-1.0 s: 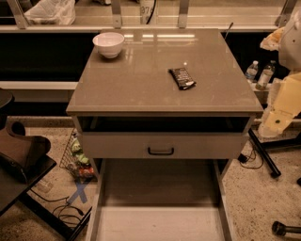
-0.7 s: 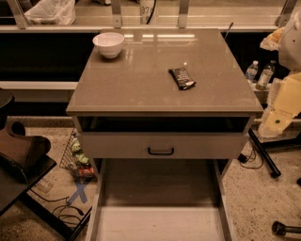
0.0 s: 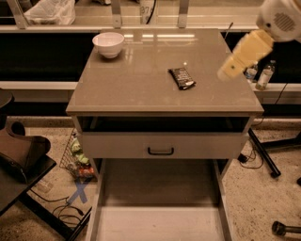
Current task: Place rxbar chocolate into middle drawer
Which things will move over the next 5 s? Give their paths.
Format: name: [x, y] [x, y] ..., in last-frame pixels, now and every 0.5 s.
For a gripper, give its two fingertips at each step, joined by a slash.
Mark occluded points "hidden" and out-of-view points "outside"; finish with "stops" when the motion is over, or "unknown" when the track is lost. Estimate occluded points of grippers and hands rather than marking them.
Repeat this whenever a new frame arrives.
yellow robot gripper: [221, 78]/[225, 71] [201, 57]/[206, 51] [195, 44]/[200, 39] [180, 55]/[186, 49] [168, 69]/[174, 62] [164, 77]/[170, 70] [162, 80]/[169, 72] [160, 83]/[170, 74] [160, 87]/[174, 73] [164, 85]/[175, 72] [174, 81]/[178, 71]

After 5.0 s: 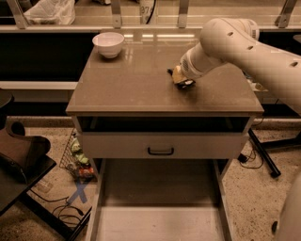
black chocolate RXBAR: [181, 78] [183, 74] [190, 65] [201, 68] [214, 96] [227, 135] [241, 175] [230, 176] [207, 183] [180, 195] [166, 200]
yellow robot gripper: [174, 81]/[178, 71] [177, 78]/[180, 67] [183, 67]/[189, 56] [196, 73]/[201, 61] [211, 103]/[217, 89] [226, 144]/[234, 130] [241, 185]/[251, 170] [231, 187]/[241, 171] [207, 195]/[215, 178] [182, 205]/[187, 188] [169, 209]/[172, 193]

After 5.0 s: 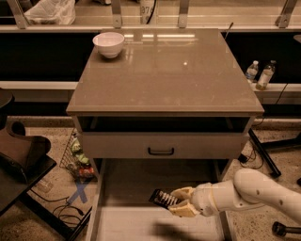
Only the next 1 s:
black chocolate RXBAR: [166, 200] [166, 204] [164, 207]
yellow robot gripper: [169, 209]/[172, 193] [169, 211]/[172, 197] [166, 215]/[170, 200]

